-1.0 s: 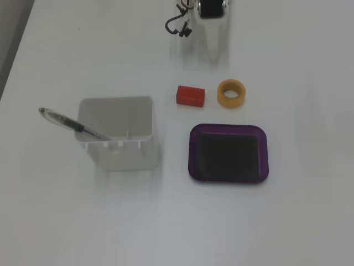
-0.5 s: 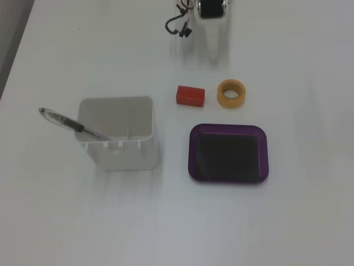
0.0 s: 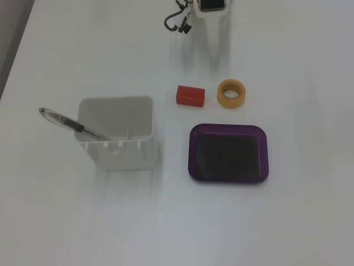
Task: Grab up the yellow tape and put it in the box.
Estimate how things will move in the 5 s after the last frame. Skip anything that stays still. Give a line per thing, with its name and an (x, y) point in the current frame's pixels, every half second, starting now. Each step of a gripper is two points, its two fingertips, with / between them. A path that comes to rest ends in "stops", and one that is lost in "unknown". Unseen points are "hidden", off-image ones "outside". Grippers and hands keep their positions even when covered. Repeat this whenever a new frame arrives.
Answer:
yellow tape roll: (231, 94) (231, 94) (231, 94) (231, 94) (231, 94) (234, 90) (245, 76) (257, 62) (248, 102) (240, 143) (256, 144)
gripper: (214, 50)/(214, 50) (209, 45)/(211, 46) (229, 57)/(235, 64) (231, 70)/(237, 77) (229, 75)/(234, 82) (228, 77)/(234, 84) (226, 75)/(228, 77) (247, 65)/(247, 65) (262, 112)/(262, 112) (234, 143)/(234, 143) (250, 135)/(250, 136)

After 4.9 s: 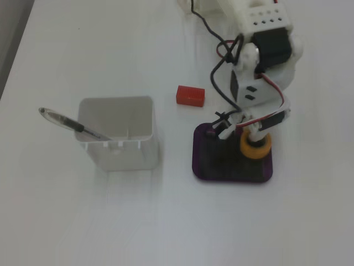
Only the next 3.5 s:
gripper: (248, 136)/(248, 136) (255, 125)/(262, 133) (249, 10)/(255, 9) outside/(229, 1) (222, 35)/(223, 36) (213, 51)/(213, 54) stops

